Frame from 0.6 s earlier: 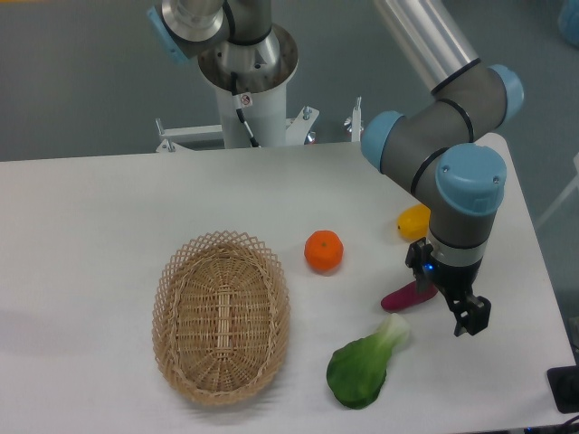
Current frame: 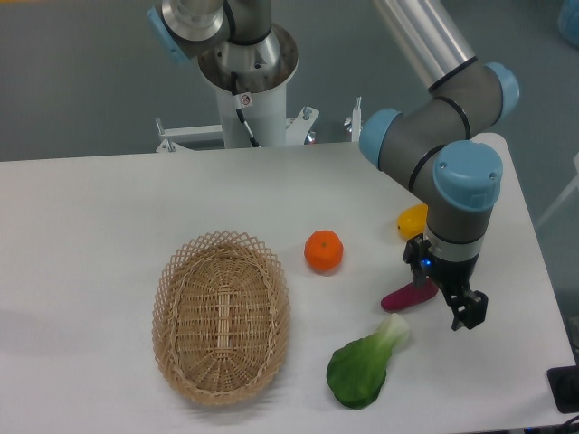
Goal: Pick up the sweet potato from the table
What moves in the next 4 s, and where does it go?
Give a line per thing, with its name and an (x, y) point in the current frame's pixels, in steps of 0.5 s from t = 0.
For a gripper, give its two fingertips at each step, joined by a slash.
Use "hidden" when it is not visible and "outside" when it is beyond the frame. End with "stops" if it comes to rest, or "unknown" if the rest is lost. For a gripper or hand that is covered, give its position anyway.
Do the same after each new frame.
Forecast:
purple sweet potato: (409, 296) (409, 296) (409, 296) (409, 297) (409, 299) (423, 299) (436, 301) (426, 322) (396, 349)
gripper: (455, 324)/(419, 285) (447, 318)/(412, 279) (444, 309)/(412, 271) (438, 301)/(409, 265) (427, 303)/(415, 287) (430, 300)/(425, 293) (459, 297)/(452, 290) (445, 323)/(436, 316) (413, 353)/(404, 345)

